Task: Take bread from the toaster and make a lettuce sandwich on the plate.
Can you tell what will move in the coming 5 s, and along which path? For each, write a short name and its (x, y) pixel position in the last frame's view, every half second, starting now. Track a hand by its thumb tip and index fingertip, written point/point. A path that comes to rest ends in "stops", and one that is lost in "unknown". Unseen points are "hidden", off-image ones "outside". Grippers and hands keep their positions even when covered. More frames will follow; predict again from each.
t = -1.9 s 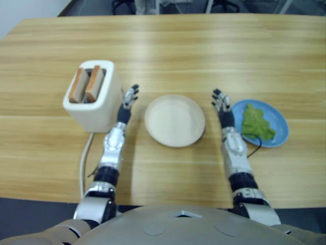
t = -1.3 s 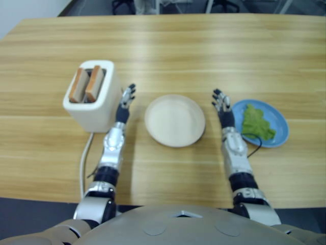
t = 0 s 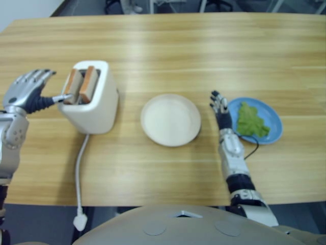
bread slice: (78, 90) (78, 90) (78, 90) (78, 90) (78, 89) (78, 85) (65, 58) (110, 53) (167, 93) (179, 121) (177, 127)
left robot hand: (72, 95)/(55, 72) (77, 102)/(60, 81) (80, 100)/(61, 79) (82, 99)/(62, 77) (82, 95)/(65, 75) (78, 88)/(69, 74) (58, 59)/(47, 44) (96, 54)/(88, 40) (156, 87)/(152, 77) (169, 113)/(167, 104) (170, 112)/(169, 87)
right robot hand: (223, 100)/(214, 92) (223, 101)/(214, 92) (222, 101)/(213, 93) (220, 101)/(212, 94) (220, 102)/(211, 94) (220, 102)/(211, 95) (219, 103)/(210, 96) (216, 104)/(208, 97) (219, 102)/(211, 96) stops

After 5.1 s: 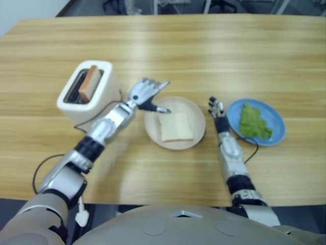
green lettuce leaf: (253, 122) (253, 122) (253, 122) (253, 122) (254, 122) (259, 117) (264, 112) (266, 103) (225, 87) (178, 104) (177, 118)
blue plate: (255, 121) (255, 121) (255, 121) (255, 121) (257, 120) (262, 117) stops
left robot hand: (170, 111)/(170, 82) (171, 116)/(166, 85) (167, 123)/(160, 97) (170, 125)/(162, 100) (170, 126)/(162, 101) (171, 126)/(162, 102) (171, 126)/(162, 102) (171, 127)/(162, 103) (160, 117)/(153, 98) (136, 100)/(135, 89) (135, 100)/(134, 91)
right robot hand: (220, 104)/(212, 98) (221, 107)/(220, 94) (239, 125)/(247, 102) (245, 132)/(255, 109) (250, 133)/(258, 113) (263, 125)/(261, 115) (270, 117)/(268, 108) (275, 108)/(271, 97) (233, 93)/(229, 80) (185, 106)/(180, 97) (182, 123)/(178, 112)

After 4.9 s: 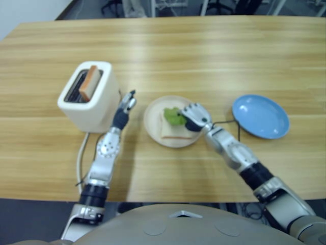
bread slice: (93, 88) (93, 88) (93, 88) (93, 88) (93, 88) (94, 80) (94, 70) (100, 65) (127, 80) (154, 95) (177, 109)
green lettuce leaf: (177, 117) (178, 124) stops
left robot hand: (135, 100)/(134, 91) (135, 100)/(134, 91) (137, 101)/(136, 90) (125, 77)/(112, 45) (104, 84)/(85, 61) (97, 77)/(79, 59) (93, 64)/(77, 47) (95, 57)/(81, 42) (120, 71)/(108, 61) (145, 86)/(135, 80) (166, 99)/(158, 96)
right robot hand: (184, 120)/(179, 113) (174, 137)/(174, 110) (212, 123)/(217, 95) (234, 103)/(230, 86) (238, 101)/(233, 86) (238, 102)/(234, 88) (239, 103)/(235, 90) (239, 104)/(236, 91) stops

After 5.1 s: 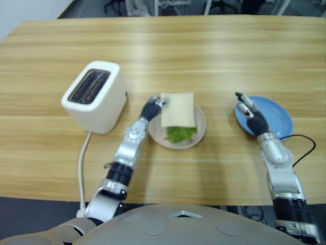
bread slice: (176, 127) (176, 127) (176, 127) (174, 130) (173, 133) (172, 135) (172, 136) (172, 136) (172, 136) (172, 136) (170, 123)
bread slice: (178, 110) (181, 117) (179, 118) (176, 121) (173, 123) (171, 127) (172, 125) (173, 125) (173, 126) (173, 126) (172, 114)
green lettuce leaf: (179, 125) (179, 125) (179, 125) (176, 129) (173, 133) (172, 136) (172, 136) (172, 135) (172, 135) (172, 135) (170, 122)
beige plate: (175, 122) (175, 122) (175, 122) (173, 125) (170, 128) (169, 130) (169, 130) (170, 130) (170, 130) (170, 130) (169, 118)
left robot hand: (168, 100)/(160, 96) (173, 106)/(166, 102) (170, 108)/(163, 104) (169, 109)/(162, 105) (169, 110)/(161, 106) (171, 97)/(158, 74) (166, 91)/(152, 57) (158, 90)/(159, 66) (145, 123)/(151, 109) (132, 164)/(138, 160) (135, 151)/(139, 147)
right robot hand: (238, 105)/(236, 93) (225, 110)/(224, 94) (195, 126)/(196, 102) (185, 139)/(184, 113) (175, 152)/(172, 124) (169, 161)/(165, 133) (170, 158)/(167, 128) (193, 125)/(194, 91) (202, 141)/(201, 119) (208, 172)/(202, 164) (202, 155)/(196, 150)

